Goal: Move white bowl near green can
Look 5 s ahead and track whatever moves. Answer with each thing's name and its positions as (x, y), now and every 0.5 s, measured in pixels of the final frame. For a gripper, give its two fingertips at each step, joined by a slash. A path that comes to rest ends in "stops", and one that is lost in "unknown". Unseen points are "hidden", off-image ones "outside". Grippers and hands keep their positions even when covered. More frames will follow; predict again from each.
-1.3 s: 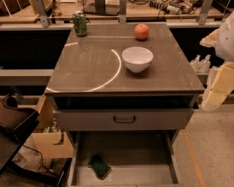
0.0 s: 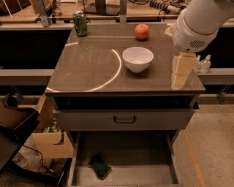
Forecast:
white bowl: (137, 59) (137, 59) (137, 59) (137, 59) (137, 59) (137, 59) (137, 59) (137, 60) (137, 60) (135, 52) (132, 29)
robot gripper: (176, 88)/(166, 33) (166, 83)/(154, 32) (162, 81)/(149, 33) (155, 83)/(140, 38) (148, 84)/(132, 43) (146, 86)/(133, 48) (142, 81)/(134, 55) (137, 73)/(135, 64) (137, 71)/(136, 67) (135, 62)/(134, 58) (133, 38)/(132, 34)

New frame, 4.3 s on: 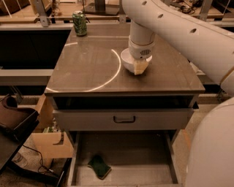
white bowl: (136, 60) (133, 37) (123, 18) (116, 3) (117, 2) (114, 5) (110, 12) (100, 23) (90, 34) (87, 35) (87, 36)
robot gripper: (136, 70)/(135, 66) (134, 46)/(132, 42) (126, 27)/(125, 23) (120, 12)/(119, 8) (120, 10)/(119, 6) (117, 14)/(116, 11) (112, 21)/(111, 18) (102, 32)/(101, 28) (92, 42)/(91, 39) (90, 45)/(89, 41) (89, 45)/(89, 41)

